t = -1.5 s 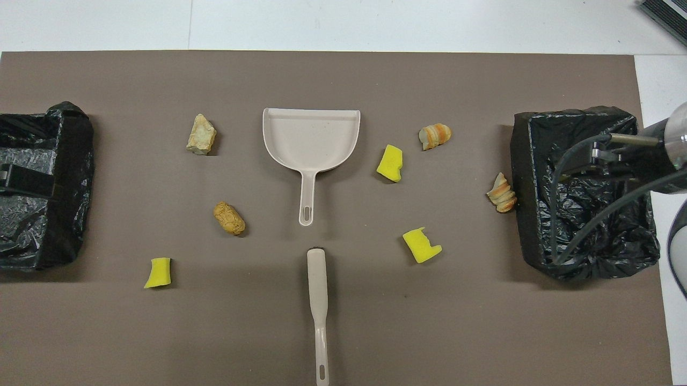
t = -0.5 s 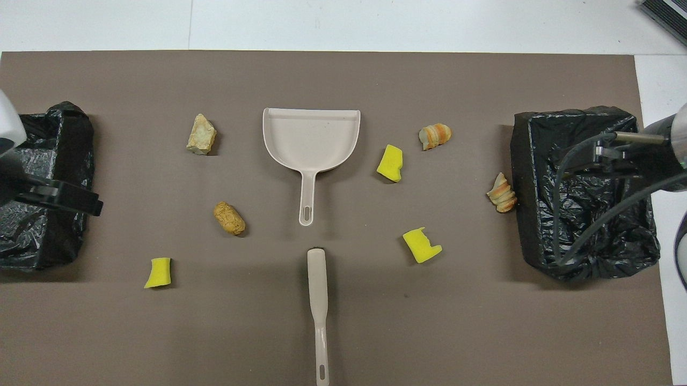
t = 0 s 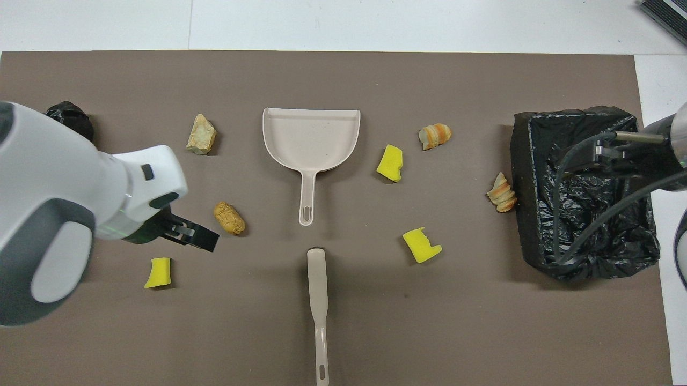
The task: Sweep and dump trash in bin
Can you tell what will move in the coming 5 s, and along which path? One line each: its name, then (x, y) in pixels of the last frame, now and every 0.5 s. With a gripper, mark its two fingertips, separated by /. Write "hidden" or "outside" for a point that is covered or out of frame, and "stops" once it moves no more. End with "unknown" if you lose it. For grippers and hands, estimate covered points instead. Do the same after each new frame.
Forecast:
beige dustpan: (310, 150) (310, 150) (310, 150) (310, 150) (310, 150) (310, 150) (310, 149) (316, 143) (330, 130) (323, 155) (320, 172)
beige hand brush: (319, 316) (319, 316) (319, 316) (319, 316) hidden hidden hidden hidden (284, 293) (242, 247) (194, 182)
robot's left gripper: (208, 242)/(162, 227) (292, 286)/(248, 276) (337, 323)/(296, 317) (349, 345)/(309, 342) (344, 343)/(311, 342) (339, 338)/(311, 339) (332, 335)/(315, 335) (324, 326)/(312, 326) (302, 316)/(290, 317) (255, 272)/(243, 273) (195, 198)/(183, 197)
robot's right gripper: (631, 181)/(565, 172) (605, 174)/(541, 168) (493, 159)/(438, 157) (386, 176)/(340, 175) (337, 191)/(296, 193) (324, 195)/(285, 198) (321, 198)/(297, 200) (326, 187)/(312, 188) (360, 176)/(345, 180) (375, 192)/(363, 202) (381, 197)/(373, 210)

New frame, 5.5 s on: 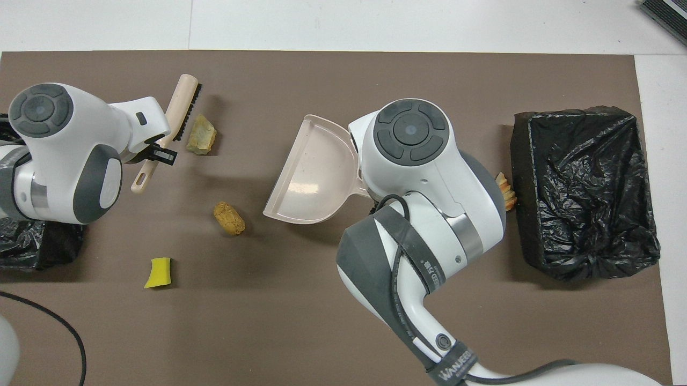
beige dustpan: (323, 176) (323, 179) (322, 187) (332, 197) (338, 207) (338, 215) stops
beige hand brush: (167, 132) (176, 168) (180, 200) (143, 202) (118, 229) (108, 287) (126, 315) (169, 283) (197, 243) (185, 228) (205, 231)
pale pastry chunk: (201, 135) (211, 174) (214, 209) (214, 209) (214, 209) (214, 209) (214, 209) (214, 209) (231, 193) (235, 190) (251, 196)
brown nugget: (229, 218) (229, 218) (231, 231) (231, 232) (231, 232) (231, 232) (231, 232) (231, 232) (232, 229) (232, 229) (247, 235)
yellow sponge scrap: (159, 273) (159, 273) (159, 273) (159, 273) (159, 273) (159, 273) (159, 273) hidden (207, 204) (205, 195) (225, 204)
robot's left gripper: (163, 154)/(152, 150) (167, 179)/(159, 172) (165, 217)/(158, 208) (138, 210)/(129, 202) (105, 243)/(91, 241) (109, 310)/(94, 314) (139, 332)/(126, 339) (196, 298)/(186, 306) (212, 255)/(201, 260) (177, 245)/(166, 247) (209, 245)/(198, 246)
robot's right gripper: (388, 188)/(382, 203) (387, 187)/(383, 202) (384, 195)/(379, 210) (392, 191)/(391, 206) (395, 187)/(398, 202) (391, 193)/(394, 207) stops

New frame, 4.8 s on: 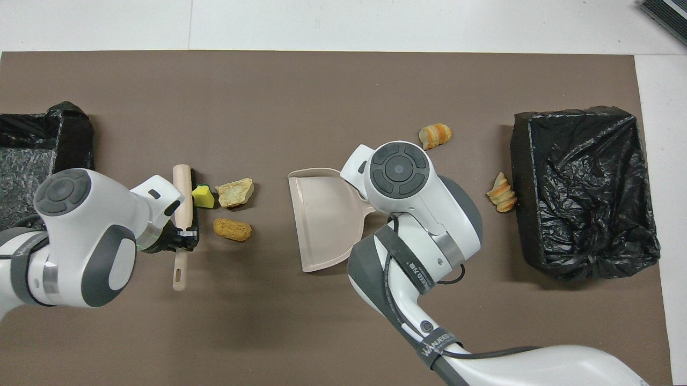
beige dustpan: (336, 217) (336, 215) (337, 214) (339, 212) (341, 211) (341, 212) (344, 212) (347, 209) (356, 197) (380, 175) (436, 150)
beige hand brush: (182, 226) (243, 240) (269, 244) (269, 233) (252, 219) (251, 227) (271, 239) (260, 230) (245, 219) (246, 219) (269, 249)
pale pastry chunk: (235, 193) (279, 200) (309, 203) (326, 203) (327, 202) (327, 203) (331, 204) (334, 201) (343, 188) (368, 165) (424, 140)
brown nugget: (232, 229) (274, 244) (302, 247) (319, 245) (319, 242) (319, 244) (322, 244) (324, 242) (332, 230) (354, 210) (406, 186)
yellow sponge scrap: (203, 196) (263, 217) (291, 217) (294, 205) (279, 189) (279, 189) (297, 185) (304, 180) (309, 167) (328, 142) (383, 113)
robot's left gripper: (189, 244)/(177, 245) (246, 254)/(235, 255) (302, 277)/(292, 277) (276, 245)/(266, 248) (267, 234)/(257, 237) (260, 244)/(250, 247) (296, 267)/(286, 268) (262, 246)/(252, 247) (250, 235)/(239, 237) (253, 236)/(242, 238) (278, 264)/(268, 264)
robot's right gripper: (390, 194)/(393, 208) (391, 194)/(394, 208) (392, 195)/(395, 208) (395, 193)/(397, 207) (398, 193)/(400, 207) (398, 196)/(399, 210) (403, 198)/(405, 212) (406, 197)/(406, 211) (416, 186)/(417, 200) (444, 167)/(445, 182) (502, 148)/(501, 163)

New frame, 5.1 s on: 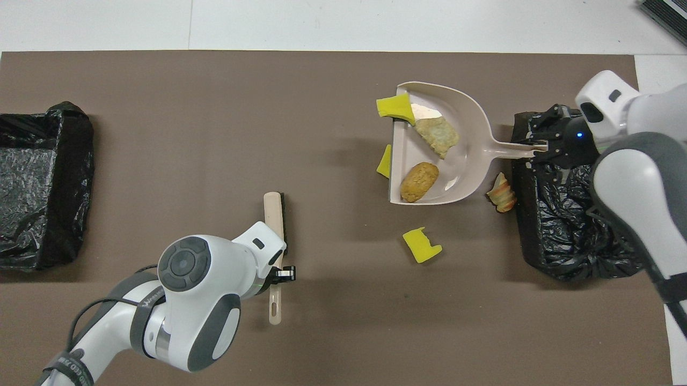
beige dustpan: (449, 145) (549, 163) (624, 189) (637, 196) (611, 180) (629, 174) (658, 166) (564, 141) (458, 111) (387, 106) (312, 139)
beige hand brush: (275, 257) (281, 295) (281, 317) (281, 324) stops
pale pastry chunk: (437, 135) (538, 154) (616, 186) (628, 196) (587, 183) (562, 189) (549, 195) (549, 195) hidden (549, 195) (549, 195)
brown nugget: (419, 181) (524, 201) (605, 230) (616, 236) (576, 219) (564, 220) (564, 226) (564, 226) hidden (564, 226) (564, 226)
yellow sponge scrap: (396, 107) (497, 133) (571, 170) (577, 177) (550, 162) (551, 158) (555, 155) hidden hidden (555, 155) (555, 155)
robot's left gripper: (282, 274)/(272, 275) (292, 318)/(281, 319) (289, 343)/(277, 344) (282, 303)/(246, 309) (253, 237)/(211, 244) (192, 184)/(147, 190) (128, 190)/(70, 189) (120, 192)/(62, 190) (114, 192)/(55, 190) stops
robot's right gripper: (519, 144)/(519, 160) (628, 158)/(628, 174) outside outside outside outside outside (663, 147)/(656, 167) (509, 154)/(494, 166) (407, 151)/(391, 155) (311, 191)/(296, 191)

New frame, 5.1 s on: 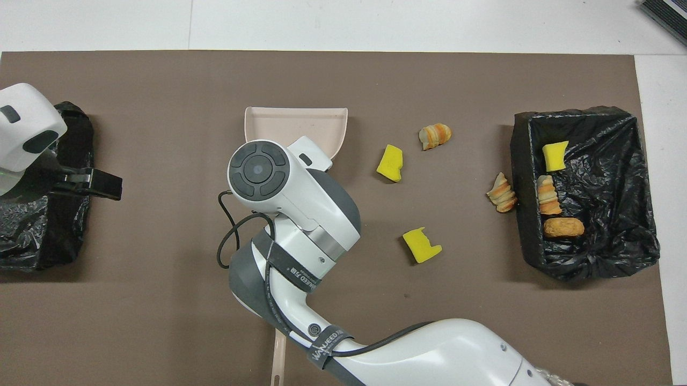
beige dustpan: (295, 148) (286, 170) (286, 172) (287, 174) (287, 174) (287, 174) (287, 174) (287, 174) (285, 165) (252, 133) (225, 127)
robot's left gripper: (114, 192)/(55, 190) (116, 192)/(58, 190) (122, 190)/(64, 188) (133, 179)/(78, 176) (182, 168)/(134, 163) (269, 201)/(228, 193) (303, 228)/(264, 222) (297, 227)/(271, 224) (284, 220)/(271, 219) (236, 186)/(223, 183) (187, 174)/(175, 166)
robot's right gripper: (300, 198)/(285, 198) (288, 217)/(274, 217) (289, 222)/(275, 222) (311, 211)/(277, 209) (392, 181)/(346, 169) (504, 150)/(451, 137) (585, 164)/(524, 154) (598, 165)/(534, 156) (606, 160)/(543, 149) (619, 172)/(558, 165) (610, 183)/(549, 177)

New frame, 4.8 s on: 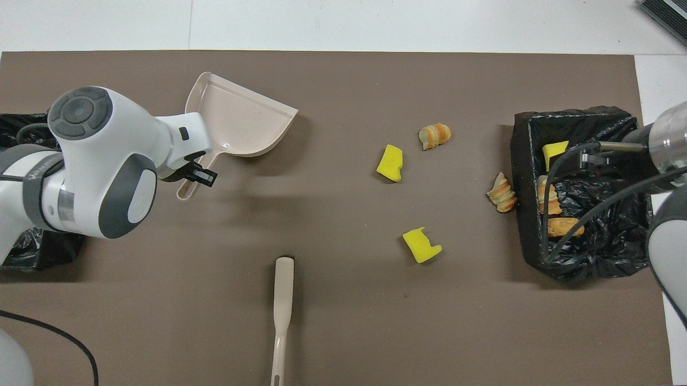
beige dustpan: (232, 122) (214, 136) (187, 159) (189, 170) (192, 178) (195, 179) (196, 180) (196, 180) (196, 180) (196, 180) (205, 180)
beige hand brush: (281, 324) (281, 324) (281, 324) (281, 324) (281, 324) (281, 324) (281, 324) (281, 324) (281, 324) (281, 312) (314, 279)
robot's left gripper: (205, 177)/(192, 171) (160, 176)/(151, 165) (117, 182)/(114, 169) (113, 184)/(113, 171) (119, 187)/(119, 173) (125, 186)/(125, 172) stops
robot's right gripper: (616, 183)/(554, 176) (579, 180)/(517, 178) (526, 190)/(464, 187) (412, 254)/(353, 250) (332, 330)/(281, 327) (298, 367)/(253, 367) (304, 363)/(266, 364) (294, 360)/(266, 361) (292, 362)/(267, 362) (283, 359)/(271, 359) (295, 317)/(284, 314)

